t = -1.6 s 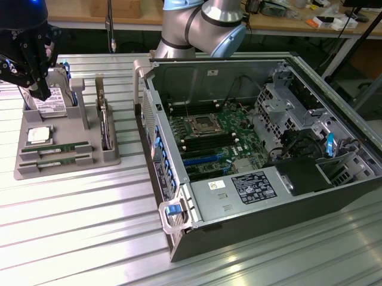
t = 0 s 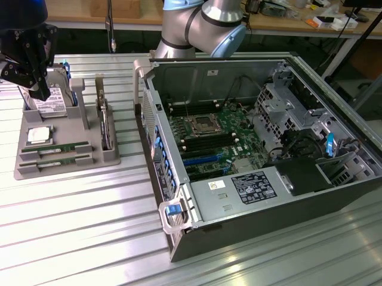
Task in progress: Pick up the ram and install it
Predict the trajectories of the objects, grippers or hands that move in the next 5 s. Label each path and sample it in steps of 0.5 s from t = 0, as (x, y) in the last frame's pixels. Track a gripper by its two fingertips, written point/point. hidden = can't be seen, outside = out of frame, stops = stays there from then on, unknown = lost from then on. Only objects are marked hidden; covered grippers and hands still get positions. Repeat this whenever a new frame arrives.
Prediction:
gripper: (42, 97)/(42, 97) (42, 97)/(42, 97) (42, 98)/(42, 98) (42, 99)/(42, 99) (42, 99)/(42, 99) (42, 96)/(41, 103) (42, 95)/(41, 106) (43, 97)/(43, 109) (44, 99)/(43, 111) (45, 101)/(44, 112) (46, 103)/(45, 114)

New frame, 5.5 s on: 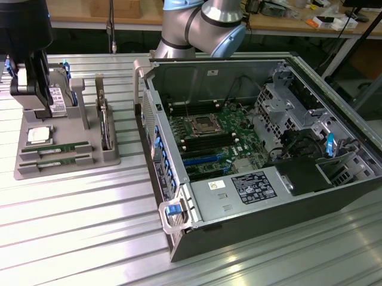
gripper: (46, 105)/(46, 116) (47, 107)/(46, 118) (48, 109)/(47, 120) (48, 110)/(48, 121) (49, 112)/(49, 124) (50, 114)/(49, 125) (50, 116)/(50, 127) (51, 117)/(51, 128) (52, 120)/(52, 131) (53, 122)/(52, 133) (54, 125)/(54, 136)

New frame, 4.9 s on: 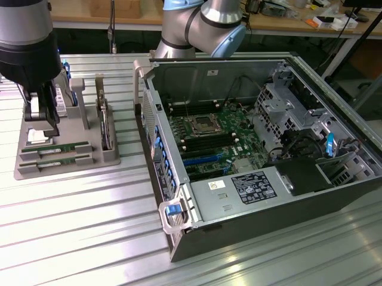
gripper: (54, 124)/(53, 135) (55, 127)/(55, 138) (56, 130)/(56, 141) (56, 132)/(56, 142) (57, 134)/(57, 145) (58, 136)/(58, 146) (59, 138)/(59, 148) (60, 140)/(60, 150) (60, 142)/(60, 152) (61, 144)/(61, 154) (62, 145)/(62, 156)

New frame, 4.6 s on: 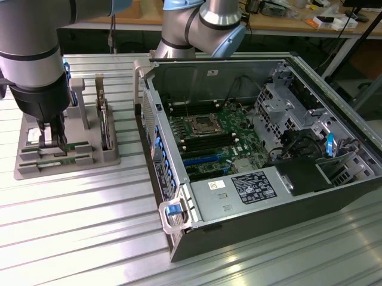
gripper: (61, 144)/(61, 155) (62, 146)/(62, 156) (63, 147)/(63, 158) (63, 149)/(63, 159) (64, 151)/(64, 161) (65, 153)/(65, 163) (65, 154)/(65, 164) (64, 154)/(64, 164) (61, 152)/(61, 162) (59, 156)/(59, 166) (59, 157)/(59, 164)

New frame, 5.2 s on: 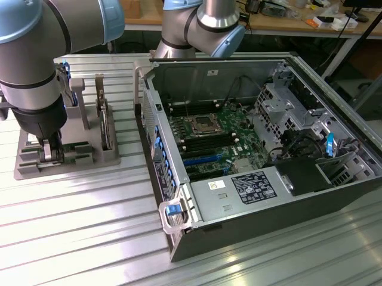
green RAM stick: (56, 163) (56, 163) (55, 161) (54, 159) (53, 157) (51, 153) (49, 149) (47, 145) (45, 141) (44, 139) (42, 135)
gripper: (59, 160)/(59, 162) (59, 160)/(59, 161) (58, 159)/(58, 159) (57, 156)/(57, 157) (56, 153)/(56, 154) (55, 151)/(55, 151) (53, 147)/(53, 147) (51, 142)/(51, 143) (49, 138)/(49, 139) (48, 136)/(48, 137) (47, 132)/(47, 133)

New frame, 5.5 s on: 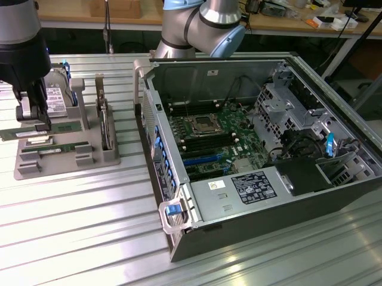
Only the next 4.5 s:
green RAM stick: (41, 131) (39, 128) (38, 125) (37, 122) (36, 120) (34, 115) (31, 108) (29, 105) (28, 102) (27, 99)
gripper: (45, 128)/(45, 129) (44, 125)/(44, 126) (42, 121)/(42, 121) (41, 118)/(41, 119) (40, 115)/(40, 116) (39, 113)/(39, 114) (35, 103)/(35, 104) (34, 101)/(34, 102) (33, 98)/(33, 99) (32, 95)/(32, 95)

